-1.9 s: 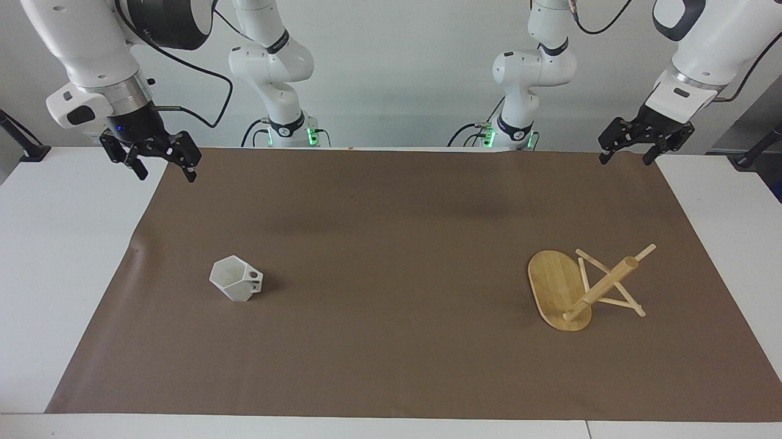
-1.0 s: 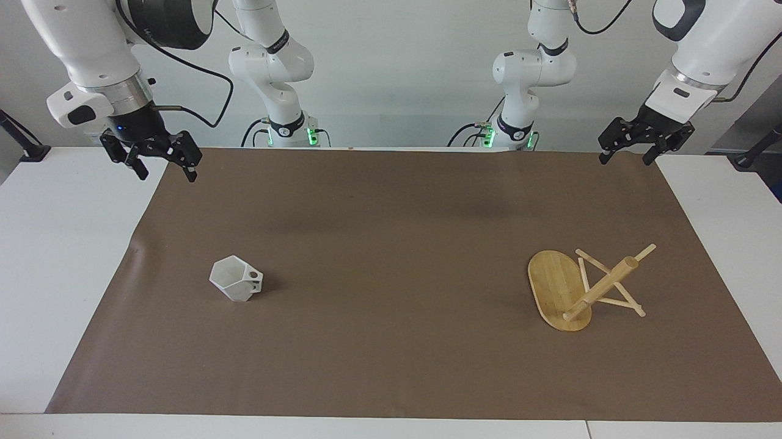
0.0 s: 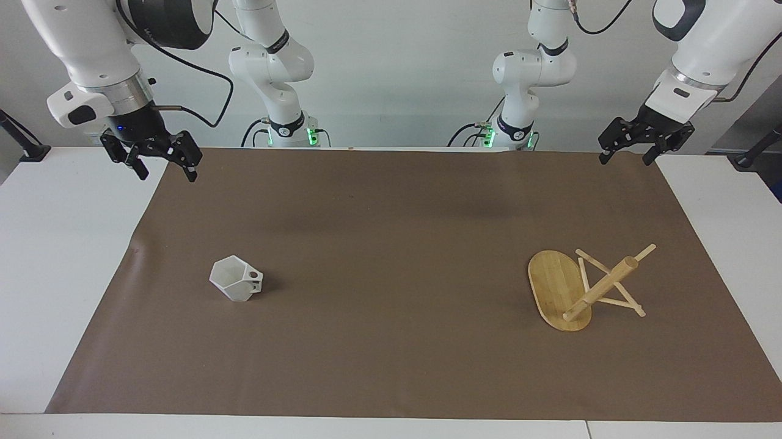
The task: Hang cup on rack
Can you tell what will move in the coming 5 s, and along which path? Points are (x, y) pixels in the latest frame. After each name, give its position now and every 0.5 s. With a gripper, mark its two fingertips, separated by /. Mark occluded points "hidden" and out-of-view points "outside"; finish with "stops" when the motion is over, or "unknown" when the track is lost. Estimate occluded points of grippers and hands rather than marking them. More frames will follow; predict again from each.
robot's right gripper: (146, 177)/(192, 179) (148, 177)/(193, 179) (153, 186)/(197, 188) (166, 224)/(207, 226) (176, 257)/(215, 259) (185, 264)/(223, 265) (188, 269)/(226, 271) (193, 277)/(229, 278) (201, 279)/(224, 280) (208, 280)/(217, 281) (212, 280)/(214, 280)

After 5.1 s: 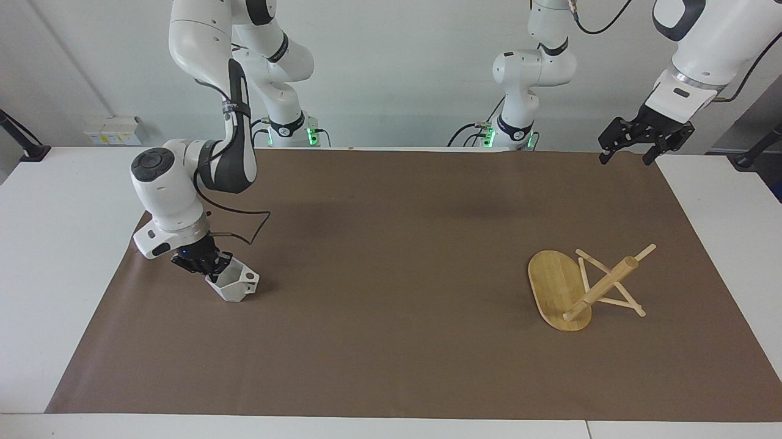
white hexagonal cup: (232, 279) (239, 276) (266, 263) (328, 246) (379, 223) (419, 202) (462, 189) (484, 178) (493, 169) stops
robot's left gripper: (605, 160)/(645, 161) (605, 160)/(645, 161) (605, 160)/(645, 160) (590, 154)/(626, 147) (564, 142)/(592, 125) (541, 145)/(550, 117) (557, 164)/(545, 132) (551, 183)/(534, 149) (538, 194)/(524, 161) (527, 193)/(514, 161) (516, 195)/(505, 163)
robot's right gripper: (212, 280)/(214, 280) (218, 277)/(219, 277) (249, 265)/(251, 265) (309, 252)/(311, 252) (360, 230)/(361, 230) (402, 210)/(403, 210) (445, 197)/(446, 196) (463, 188)/(465, 188) (476, 178)/(477, 177) stops

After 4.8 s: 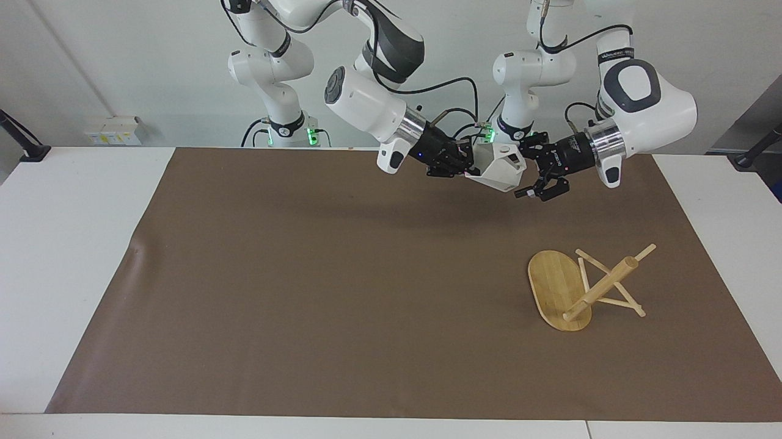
white hexagonal cup: (496, 167) (496, 167) (496, 167) (496, 165) (495, 165) (496, 165) (497, 169) (508, 187) (532, 222) (534, 241) (548, 253)
robot's left gripper: (517, 194)/(506, 162) (516, 194)/(505, 163) (510, 189)/(503, 167) (510, 188)/(503, 166) (510, 187)/(502, 165) (510, 187)/(503, 165) (512, 190)/(506, 168) (529, 201)/(519, 179) (557, 226)/(538, 205) (557, 242)/(536, 223) (570, 250)/(546, 234)
robot's right gripper: (477, 176)/(478, 175) (477, 176)/(478, 175) (477, 176)/(478, 175) (476, 177)/(480, 174) (461, 181)/(488, 165) (455, 185)/(485, 167) (409, 214)/(440, 199) (331, 240)/(368, 231) (257, 250)/(298, 247) (200, 251)/(243, 250) (184, 231)/(227, 232)

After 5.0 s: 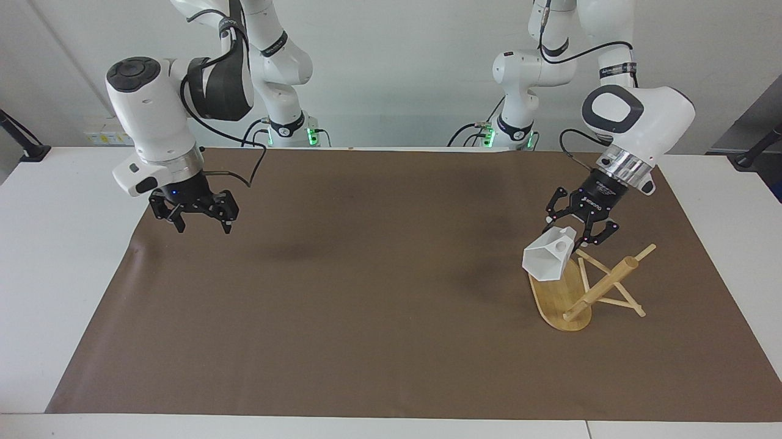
white hexagonal cup: (549, 254) (559, 263) (567, 268) (575, 272) (579, 275) (583, 283) stops
robot's left gripper: (571, 251)/(547, 234) (578, 258)/(553, 242) (582, 261)/(557, 246) (587, 263)/(561, 249) (590, 264)/(562, 250) (594, 263)/(558, 244) (603, 245)/(567, 223) (623, 222)/(586, 197) (638, 208)/(619, 183) (627, 202)/(645, 186) (615, 171)/(653, 164)
robot's right gripper: (184, 230)/(227, 231) (180, 198)/(223, 200) (174, 184)/(216, 188) (163, 183)/(203, 188) stops

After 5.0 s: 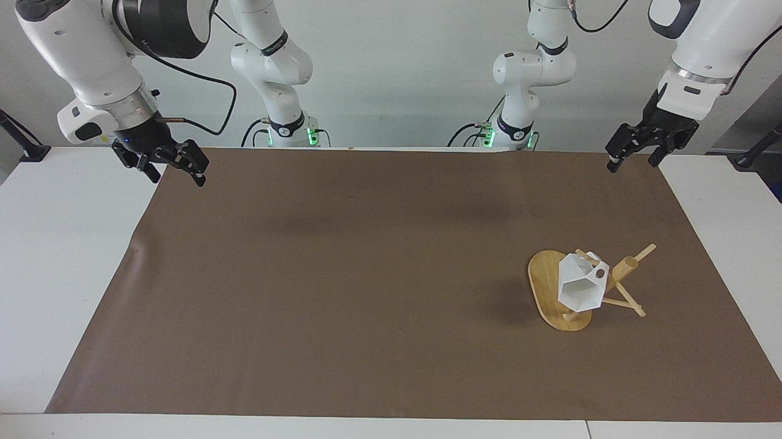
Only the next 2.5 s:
robot's left gripper: (614, 169)/(652, 163) (607, 169)/(646, 164) (599, 159)/(639, 155) (593, 150)/(634, 148) stops

